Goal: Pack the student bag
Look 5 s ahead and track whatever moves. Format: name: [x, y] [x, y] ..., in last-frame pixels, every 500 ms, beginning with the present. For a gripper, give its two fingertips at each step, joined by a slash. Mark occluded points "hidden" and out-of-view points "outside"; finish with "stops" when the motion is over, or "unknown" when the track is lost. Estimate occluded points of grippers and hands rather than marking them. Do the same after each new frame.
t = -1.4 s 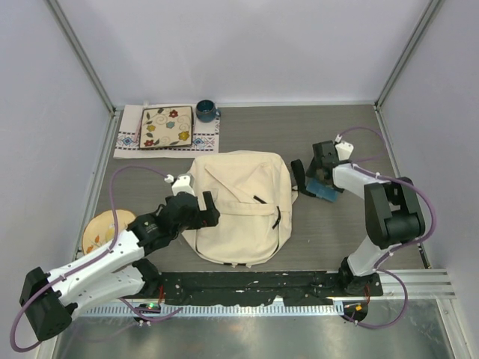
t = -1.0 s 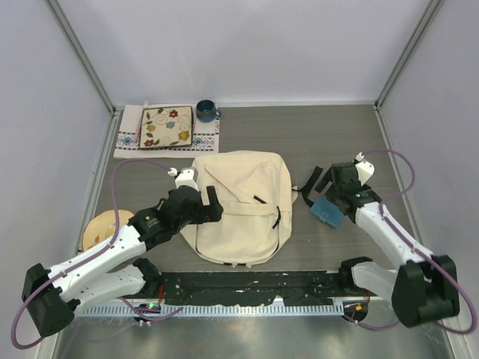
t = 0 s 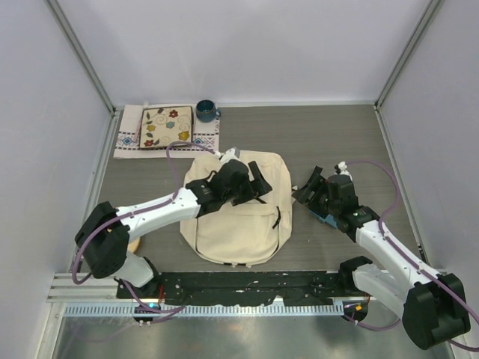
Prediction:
robot's left gripper: [251, 196]/[271, 188] [255, 200]/[274, 193] [258, 198]/[268, 195] [263, 197]/[265, 196] [265, 197]/[265, 197] [262, 198]/[262, 198] [261, 199]/[261, 199] [260, 199]/[261, 199] [258, 199]/[259, 199] [246, 194]/[247, 194] [245, 194]/[259, 193]
robot's right gripper: [293, 195]/[307, 204] [290, 195]/[303, 204] [289, 198]/[302, 206] [289, 199]/[302, 207] [285, 199]/[296, 206] [272, 202]/[280, 208] [270, 203]/[276, 208] [270, 206]/[274, 209] [272, 207]/[273, 207] [277, 206]/[277, 206] [277, 206]/[277, 206]

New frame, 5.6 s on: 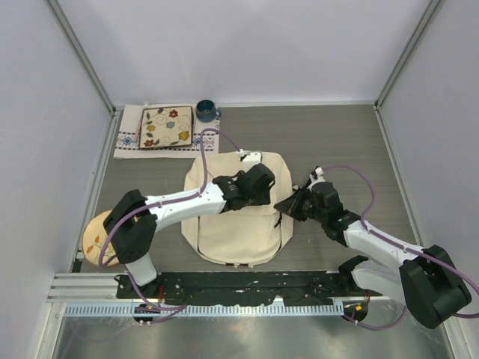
robot's left gripper: [255, 196]/[268, 196] [260, 197]/[266, 196] [264, 196]/[265, 196] [264, 196]/[268, 196] [264, 195]/[273, 195] [266, 195]/[273, 195] [267, 195]/[272, 196] [267, 195]/[268, 195] [256, 196]/[256, 196] [238, 197]/[239, 197] [214, 199]/[214, 199]

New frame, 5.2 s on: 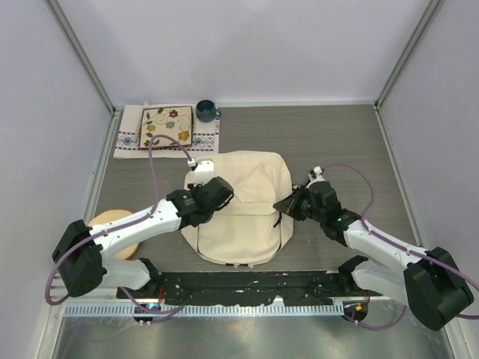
blue wallet: hidden hidden hidden hidden [327, 212] [327, 212] [324, 211] [320, 208] [315, 205] [317, 203] [319, 192]
robot's left gripper: [205, 199]/[206, 199] [188, 201]/[207, 200] [171, 205]/[200, 202] [171, 205]/[200, 201] [188, 206]/[215, 204] [189, 207]/[217, 206] [189, 209]/[216, 207] [190, 209]/[217, 208] [190, 210]/[217, 208] [190, 210]/[217, 208] [193, 207]/[220, 204]
robot's right gripper: [276, 206]/[276, 206] [276, 204]/[282, 207] [286, 199]/[302, 206] [303, 200]/[323, 212] [339, 197]/[360, 216] [334, 204]/[353, 223] [327, 206]/[344, 222] [326, 208]/[332, 214] [328, 209]/[328, 209] [331, 204]/[331, 205] [335, 192]/[335, 193]

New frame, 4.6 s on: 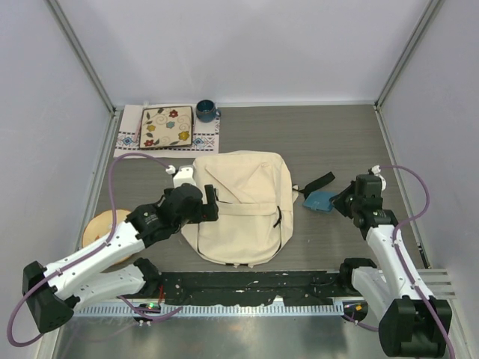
blue wallet: [320, 201] [319, 190] [309, 179] [304, 178] [299, 177] [297, 177] [293, 180] [272, 199] [271, 209] [270, 210] [269, 204]
robot's left gripper: [190, 209]/[217, 207] [196, 206]/[222, 203] [227, 195]/[247, 187] [263, 196]/[280, 187] [279, 181]/[293, 171] [284, 177]/[287, 175] [277, 173]/[279, 173] [257, 183]/[258, 184] [264, 197]/[265, 198] [255, 190]/[268, 197] [245, 205]/[258, 203]
robot's right gripper: [332, 200]/[332, 201] [334, 190]/[334, 190] [323, 177]/[323, 177] [317, 173]/[317, 174] [311, 174]/[312, 174] [311, 174]/[311, 174] [307, 178]/[313, 185] [298, 186]/[305, 192] [275, 195]/[282, 196] [278, 196]/[278, 196] [280, 190]/[280, 191]

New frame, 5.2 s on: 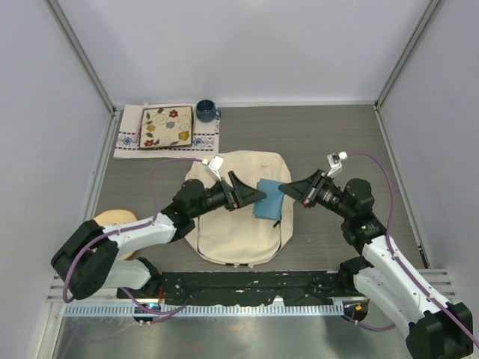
blue wallet: [269, 200] [269, 200] [269, 201] [268, 200] [270, 199] [274, 201] [283, 201] [286, 200] [285, 200] stops
robot's left gripper: [255, 197]/[264, 194] [264, 195]/[267, 194] [267, 200]/[267, 200] [265, 197]/[265, 197] [267, 195]/[268, 195] [238, 196]/[257, 196] [222, 194]/[246, 191] [226, 195]/[247, 190] [231, 196]/[248, 191] [238, 195]/[241, 194] [239, 194]/[239, 193]
robot's right gripper: [280, 187]/[280, 188] [280, 187]/[280, 187] [279, 189]/[284, 193] [277, 198]/[281, 200] [274, 200]/[275, 201] [279, 202]/[279, 203] [287, 203]/[288, 204] stops

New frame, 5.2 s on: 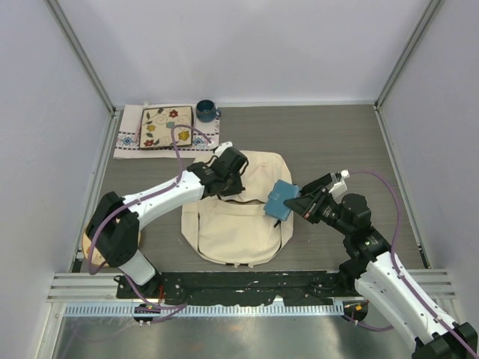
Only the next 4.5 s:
blue wallet: [281, 200] [261, 213] [245, 220] [241, 215] [245, 211] [250, 203] [261, 200] [253, 205] [254, 200] [257, 196]
robot's left gripper: [240, 190]/[240, 190] [238, 185]/[238, 185] [238, 184]/[238, 184] [237, 182]/[238, 182] [236, 182]/[237, 182] [235, 181]/[236, 181] [241, 184]/[241, 184] [241, 185]/[241, 185] [243, 184]/[244, 184] [246, 186]/[246, 186]
robot's right gripper: [285, 203]/[286, 203] [265, 217]/[265, 217] [248, 222]/[249, 222] [245, 215]/[245, 216] [248, 214]/[249, 215] [254, 204]/[254, 205] [266, 200]/[267, 201] [257, 206]/[257, 207] [256, 199]/[256, 200] [262, 193]/[262, 194]

